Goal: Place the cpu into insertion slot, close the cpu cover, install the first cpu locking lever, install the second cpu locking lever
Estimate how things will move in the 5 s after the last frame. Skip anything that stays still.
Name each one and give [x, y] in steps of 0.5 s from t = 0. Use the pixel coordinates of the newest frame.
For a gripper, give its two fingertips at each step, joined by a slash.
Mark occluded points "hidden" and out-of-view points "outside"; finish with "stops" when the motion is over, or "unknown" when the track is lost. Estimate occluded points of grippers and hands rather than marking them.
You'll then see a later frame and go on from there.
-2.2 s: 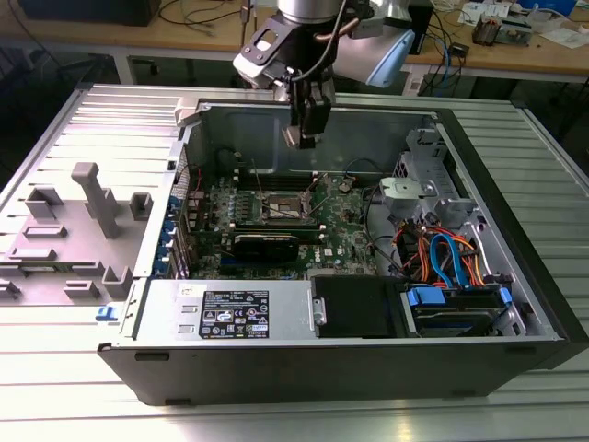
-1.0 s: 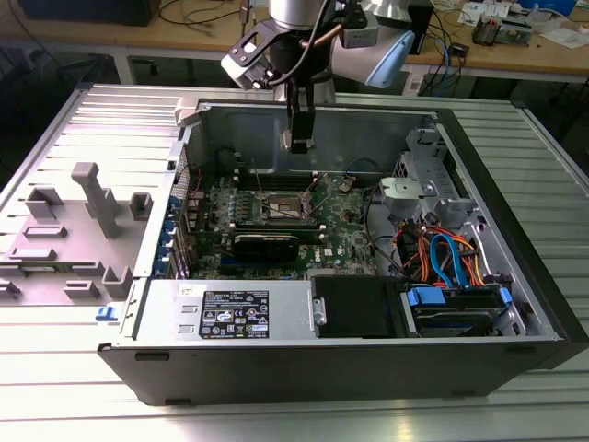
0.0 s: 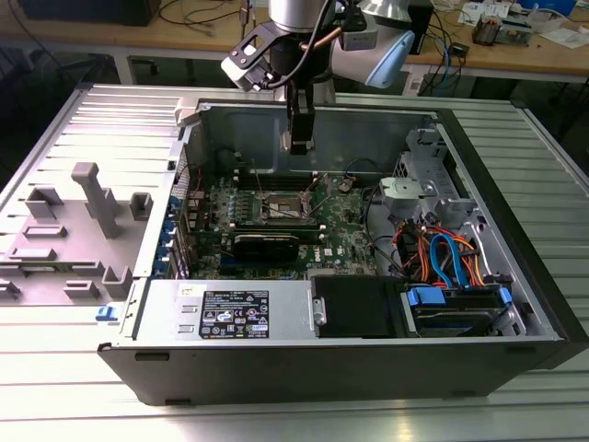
silver square CPU: [298, 142] [298, 143] [298, 145] [297, 149] [296, 153] [296, 154] [296, 154] [296, 156] [294, 161] [293, 165] [293, 167]
gripper: [298, 152]/[295, 133] [298, 153]/[295, 134] [297, 155]/[295, 136] [297, 160]/[295, 141] [296, 163]/[294, 144] [296, 164]/[294, 145] [296, 164]/[294, 145] [296, 165]/[294, 146] [295, 170]/[293, 151] [293, 176]/[291, 157] [292, 177]/[291, 158]

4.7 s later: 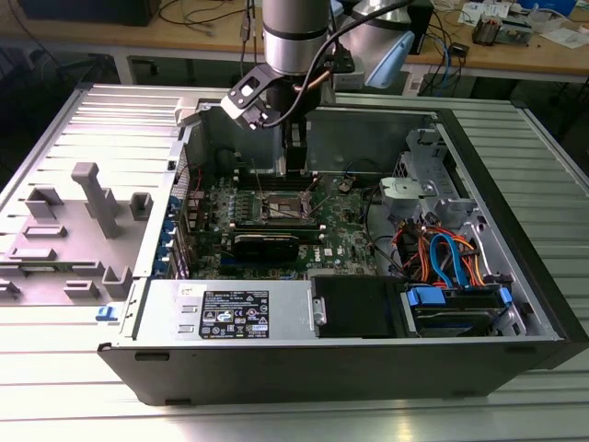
silver square CPU: [293, 167] [293, 167] [293, 167] [292, 169] [292, 172] [291, 173] [291, 173] [291, 173] [291, 174] stops

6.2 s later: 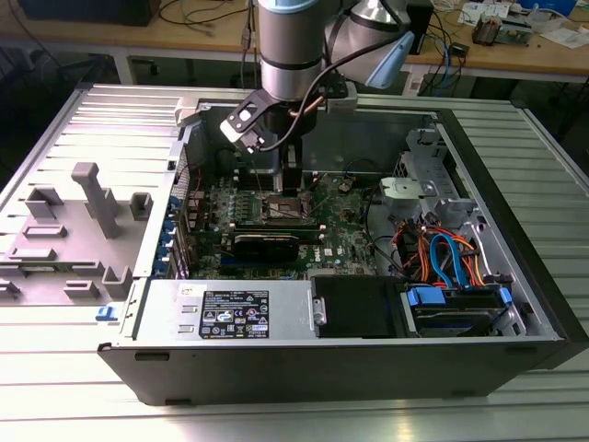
silver square CPU: [289, 184] [288, 188] [287, 191] [286, 195] [285, 198] stops
gripper: [289, 194]/[288, 175] [287, 198]/[286, 180] [285, 203]/[284, 184] [285, 207]/[284, 188] [285, 209]/[284, 191] [285, 211]/[284, 192] stops

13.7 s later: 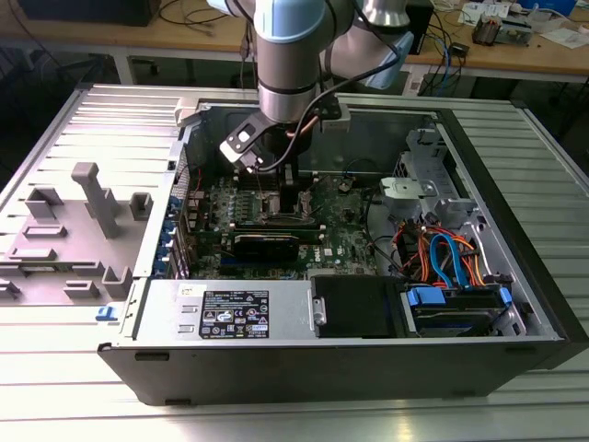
gripper: [286, 211]/[284, 190] [286, 207]/[285, 190] [286, 202]/[285, 193] [286, 198]/[286, 197] [286, 198]/[286, 197] [286, 198]/[286, 197] [287, 198]/[287, 197] [287, 193]/[287, 193] [293, 191]/[293, 190] [294, 184]/[294, 184] [304, 182]/[304, 182]

